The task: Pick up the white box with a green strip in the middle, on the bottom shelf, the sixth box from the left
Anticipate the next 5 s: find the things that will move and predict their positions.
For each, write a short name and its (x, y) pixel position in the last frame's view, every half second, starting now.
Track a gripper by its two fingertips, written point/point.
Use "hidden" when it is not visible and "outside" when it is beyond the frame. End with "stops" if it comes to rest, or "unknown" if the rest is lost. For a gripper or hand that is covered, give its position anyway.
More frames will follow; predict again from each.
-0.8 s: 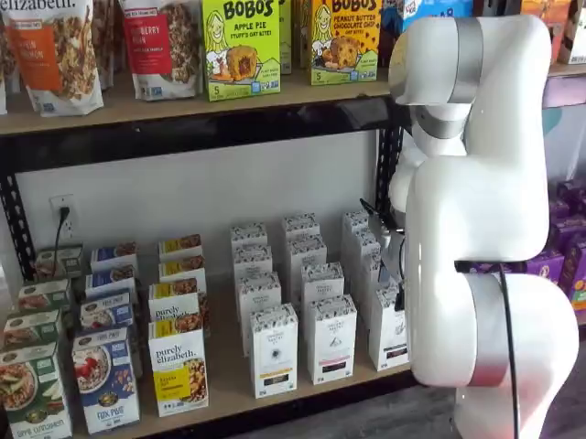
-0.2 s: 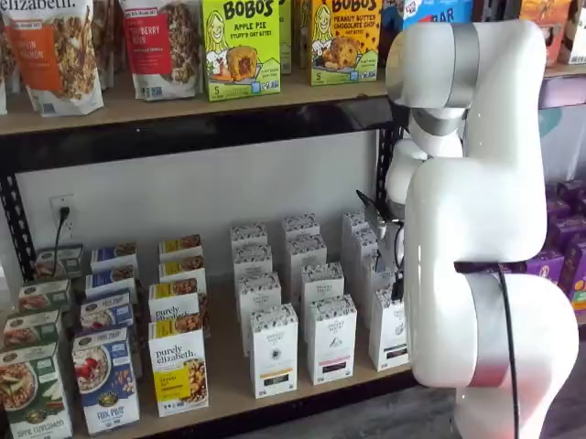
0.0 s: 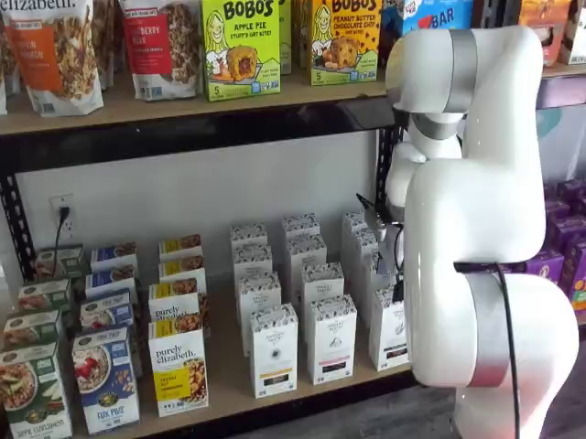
robot gripper: (396, 303)/(436, 296) (396, 307)/(434, 301) (396, 313)/(433, 306) (397, 318)/(433, 312) (397, 322)/(431, 315) (397, 323)/(429, 317) (396, 324)/(423, 318) (395, 322)/(420, 317) (395, 323)/(421, 317) (398, 325)/(424, 320) (401, 324)/(428, 319)

